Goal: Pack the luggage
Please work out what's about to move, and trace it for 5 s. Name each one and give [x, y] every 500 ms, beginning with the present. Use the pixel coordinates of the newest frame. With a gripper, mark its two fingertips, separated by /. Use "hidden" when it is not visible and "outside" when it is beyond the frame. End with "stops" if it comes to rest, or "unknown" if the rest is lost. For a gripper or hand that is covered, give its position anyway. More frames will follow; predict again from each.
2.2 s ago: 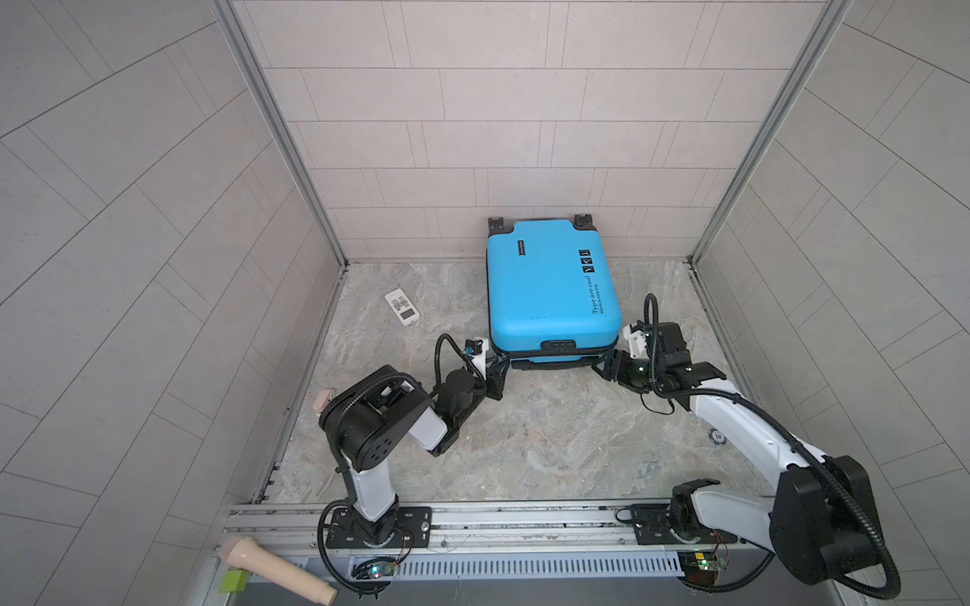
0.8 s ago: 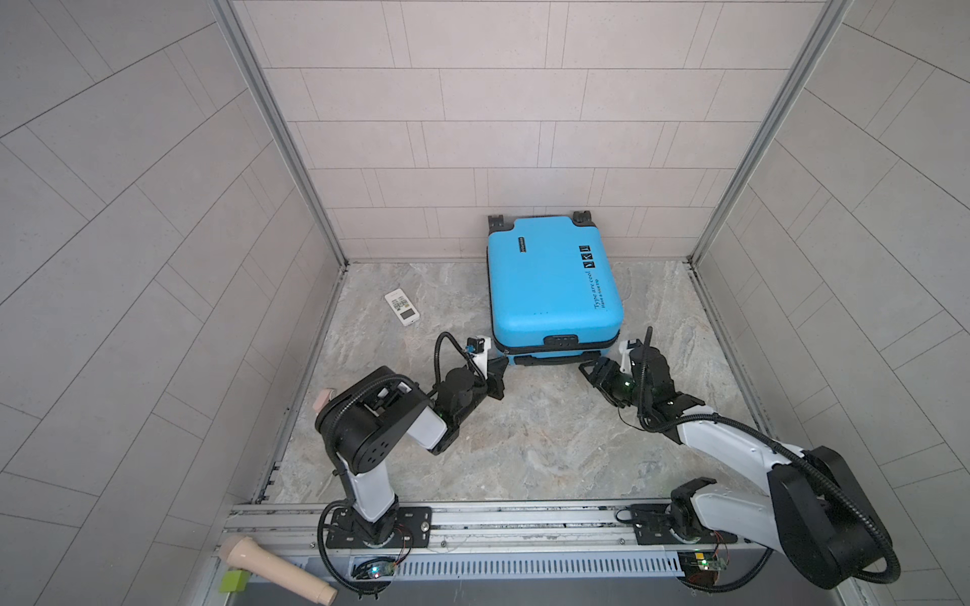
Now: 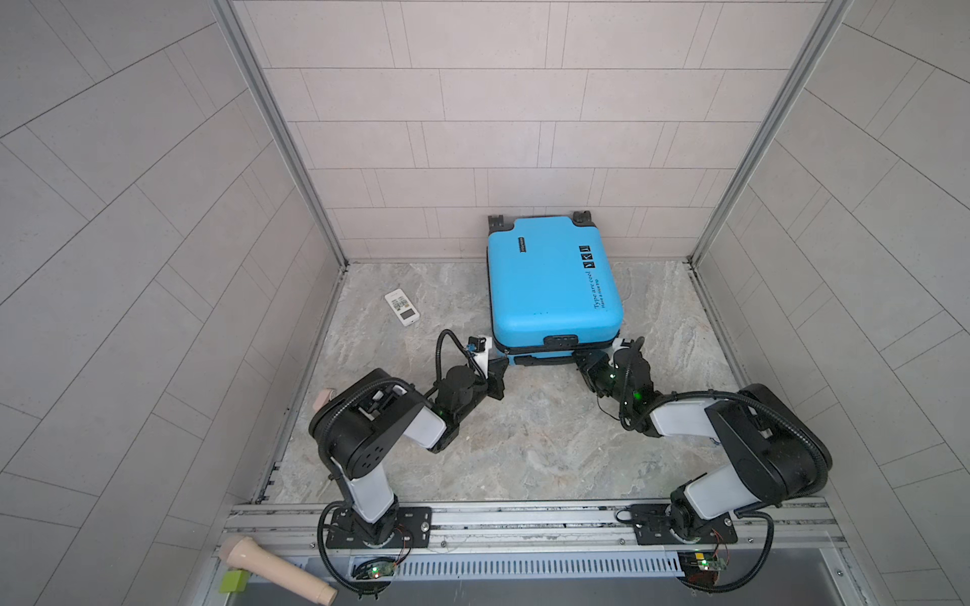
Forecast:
left gripper: [505, 356]/[509, 359] [503, 353]/[508, 356] [507, 350]/[512, 353] [547, 363]/[555, 368] [541, 361]/[549, 364] [514, 356]/[523, 357] [517, 352]/[525, 354] stops
right gripper: [574, 356]/[580, 353] [570, 355]/[576, 351] [567, 355]/[573, 351] [555, 355]/[561, 351] stops

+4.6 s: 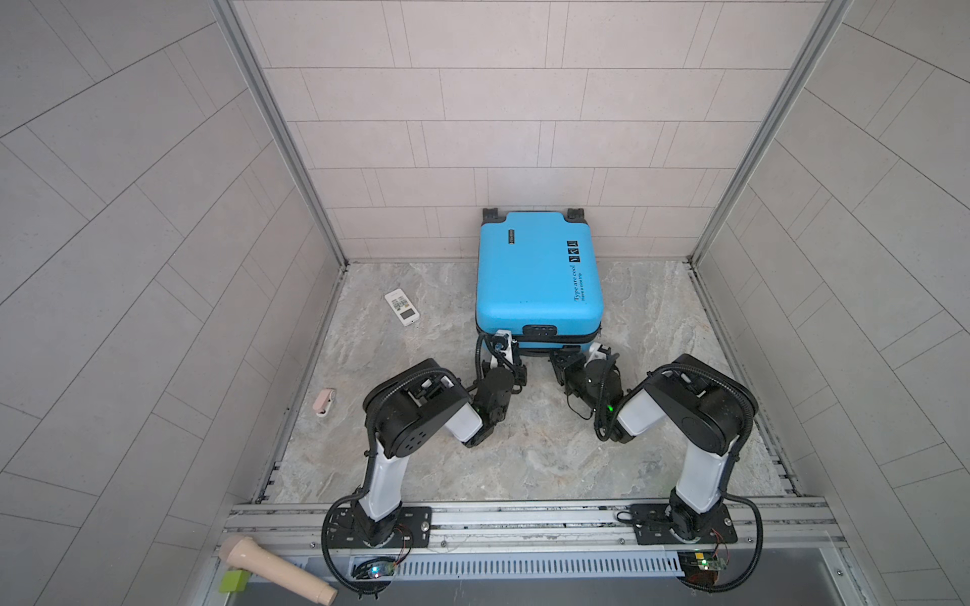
left gripper: [515, 348]/[523, 351] [522, 349]/[529, 352] [528, 349]/[535, 352] [535, 350]/[541, 353] [544, 357]/[550, 360] [515, 358]/[532, 359] [509, 361]/[519, 361] [509, 348]/[518, 348] [519, 344]/[528, 345] stops
right gripper: [550, 356]/[556, 353] [549, 357]/[555, 353] [548, 358]/[554, 354] [547, 359]/[553, 355] [546, 362]/[552, 357] [564, 362]/[570, 358] [588, 362]/[593, 356] [593, 362]/[597, 356] [594, 361]/[598, 355] [575, 355]/[582, 350] [558, 358]/[567, 355]

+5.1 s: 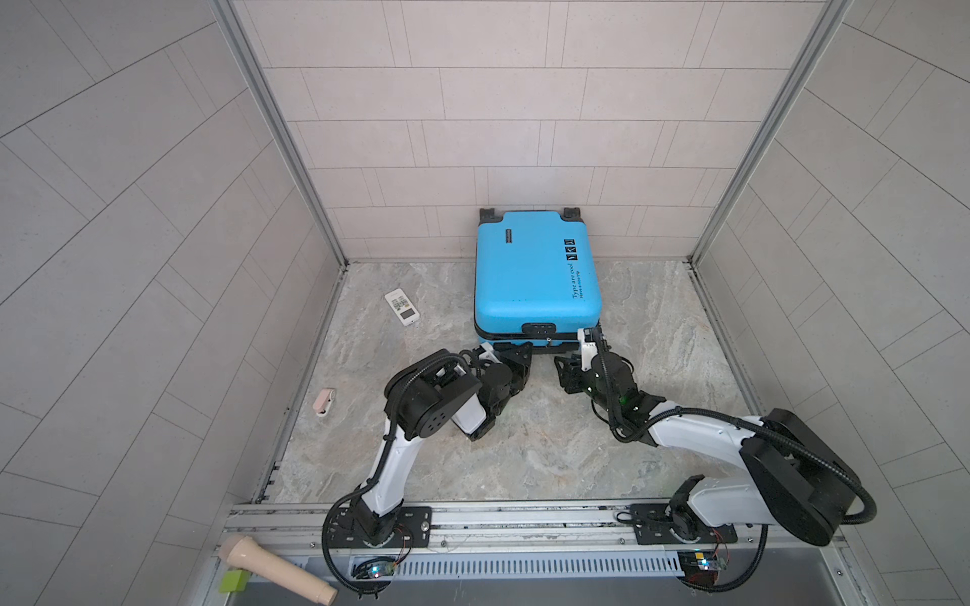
left gripper: [523, 344]/[532, 345] [524, 344]/[532, 344] [526, 344]/[533, 344] [526, 343]/[533, 344] [526, 342]/[533, 344] [526, 343]/[533, 344] [523, 345]/[531, 347] [515, 353]/[524, 355] [506, 361]/[515, 362] stops
right gripper: [555, 359]/[564, 356] [552, 347]/[561, 344] [546, 339]/[553, 336] [546, 339]/[552, 336] [551, 338]/[557, 336] [565, 340]/[571, 337] [583, 342]/[587, 339] [587, 342]/[592, 338] [590, 338]/[594, 333] [604, 333]/[608, 327] [617, 329]/[620, 323]

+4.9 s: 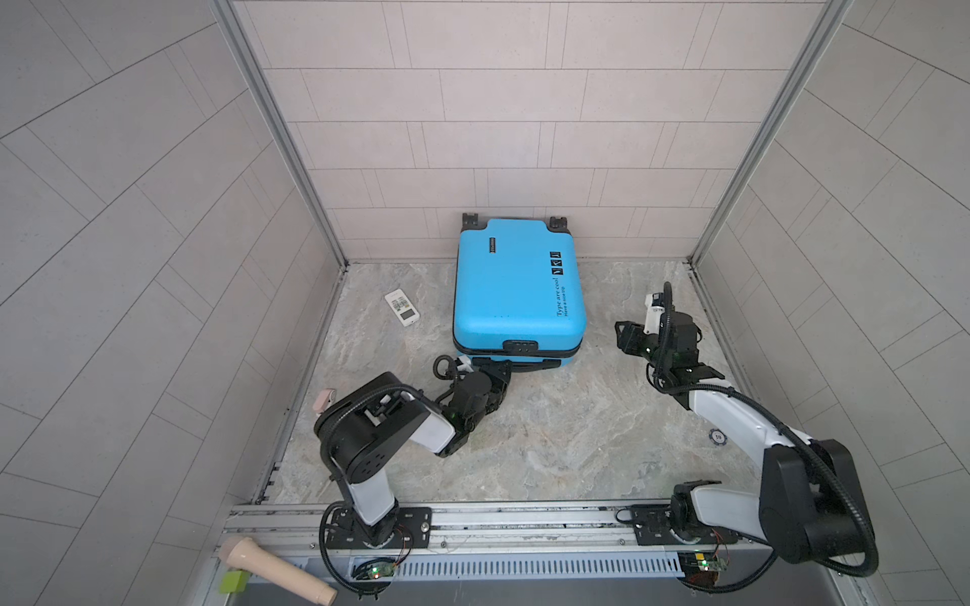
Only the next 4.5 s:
blue hard-shell suitcase: [518, 292] [547, 295] [564, 318] [557, 321] stops
left gripper: [500, 364]/[509, 365] [530, 374]/[540, 376] [541, 397]/[552, 398] [532, 403]/[553, 405] [509, 362]/[541, 360] [477, 305]/[510, 307] [402, 292]/[433, 293] [362, 341]/[396, 343] [372, 340]/[408, 343] [373, 335]/[411, 338]
right gripper: [615, 329]/[618, 323] [624, 329]/[629, 323] [634, 321]/[638, 315] [632, 320]/[637, 314] [641, 315]/[646, 306] [654, 320]/[664, 302] [656, 321]/[678, 305] [655, 354]/[696, 351] [638, 347]/[680, 350] [635, 338]/[676, 339]

